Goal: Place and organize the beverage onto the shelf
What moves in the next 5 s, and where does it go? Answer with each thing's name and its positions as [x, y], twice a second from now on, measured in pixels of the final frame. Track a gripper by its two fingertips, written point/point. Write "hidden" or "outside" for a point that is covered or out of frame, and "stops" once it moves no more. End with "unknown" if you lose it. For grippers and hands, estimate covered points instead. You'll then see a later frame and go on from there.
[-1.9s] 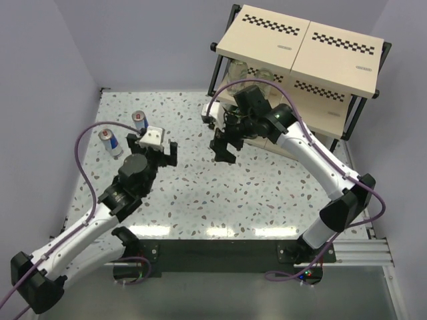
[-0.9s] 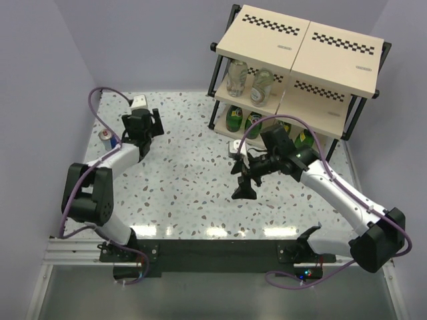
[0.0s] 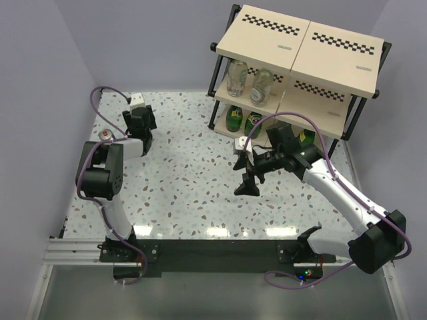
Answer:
blue and silver Red Bull can: hidden [147, 124] [162, 121] [186, 125] [208, 133] [221, 134] [220, 125] [220, 98] [228, 58] [233, 33] [236, 29]
robot's left gripper: [133, 122]/[147, 119] [136, 121]/[149, 119] [151, 108]/[164, 110] [180, 111]/[190, 118] [211, 124]/[218, 130] [225, 124]/[231, 130] [231, 110]/[239, 116] [227, 86]/[238, 94] [231, 19]/[247, 26] [234, 11]/[250, 17] [237, 8]/[253, 13]
robot's right gripper: [235, 193]/[233, 170] [236, 191]/[235, 168] [240, 190]/[239, 165] [241, 170]/[242, 163] [237, 127]/[237, 127] [229, 134]/[229, 133] [225, 140]/[225, 139] [241, 143]/[245, 137] [241, 198]/[241, 176] [241, 200]/[239, 178] [240, 202]/[238, 179]

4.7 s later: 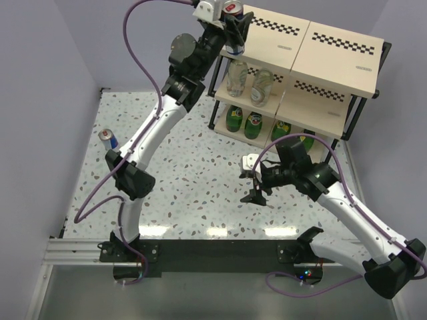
blue and silver Red Bull can: [234, 28] [238, 29] [240, 27] [244, 26] [244, 27] [245, 27] [248, 26] stops
robot's left gripper: [234, 5]/[251, 12] [237, 6]/[253, 12] [238, 6]/[255, 11] [239, 8]/[259, 15] [241, 10]/[258, 15] [242, 8]/[259, 13] [241, 12]/[263, 19] [240, 16]/[263, 23] [237, 17]/[263, 24] [233, 9]/[262, 18] [209, 22]/[240, 35]

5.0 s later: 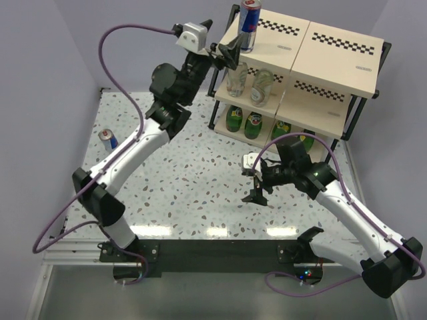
blue and silver Red Bull can: [111, 143] [111, 143] hidden hidden hidden [172, 138] [234, 169] [246, 173] [252, 173] stops
robot's left gripper: [212, 21]/[243, 34] [158, 80]/[188, 86] [119, 134]/[140, 120] [107, 161]/[123, 145] [103, 140]/[116, 134] [149, 132]/[161, 134] [231, 158]/[236, 169] [246, 165]/[250, 177] [244, 158]/[251, 176] [225, 166]/[234, 188] [222, 162]/[233, 183]
robot's right gripper: [242, 200]/[242, 175] [243, 199]/[242, 174] [242, 199]/[242, 174] [242, 199]/[242, 174] [242, 199]/[242, 174] [243, 198]/[243, 173] [248, 190]/[252, 165] [251, 187]/[256, 163] [252, 186]/[258, 162] [252, 177]/[261, 155] [243, 175]/[257, 158]

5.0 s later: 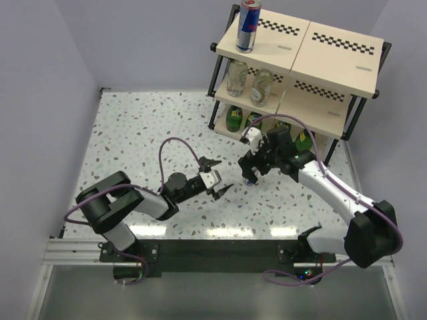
blue and silver Red Bull can: [252, 173] [252, 173] [252, 173] hidden hidden [234, 127] [237, 87] [252, 58] [263, 48] [267, 43] [267, 40]
robot's left gripper: [222, 162]/[233, 183] [230, 161]/[241, 182] [247, 157]/[256, 177] [255, 161]/[261, 173] [250, 163]/[257, 176] [232, 141]/[242, 152] [234, 79]/[249, 89] [253, 47]/[269, 57] [262, 35]/[278, 44] [266, 33]/[283, 41] [266, 28]/[282, 36]
robot's right gripper: [243, 174]/[257, 158] [246, 172]/[255, 162] [248, 169]/[257, 160] [248, 168]/[256, 160] [246, 167]/[262, 151] [262, 155]/[279, 139] [261, 160]/[278, 144] [261, 160]/[277, 144] stops

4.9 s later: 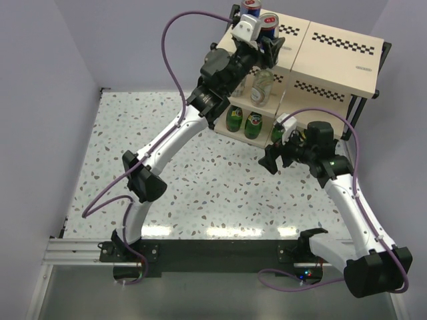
blue and silver Red Bull can: [267, 41] [266, 38] [266, 38] [266, 38] [271, 36] stops
robot's left gripper: [266, 29]/[283, 37] [265, 26]/[282, 33] [265, 25]/[282, 33] [266, 25]/[282, 33] [266, 27]/[285, 36] [267, 27]/[283, 35] [266, 26]/[283, 33] [266, 26]/[290, 38] [260, 25]/[288, 38] [237, 42]/[266, 57] [160, 112]/[188, 121]
robot's right gripper: [259, 161]/[275, 145] [257, 163]/[273, 147] [257, 163]/[273, 147] [257, 163]/[273, 147] [257, 163]/[273, 147] [257, 163]/[273, 147] [257, 163]/[273, 147] [257, 163]/[273, 147] [258, 163]/[273, 146] [264, 159]/[281, 144] [283, 149]/[307, 138]

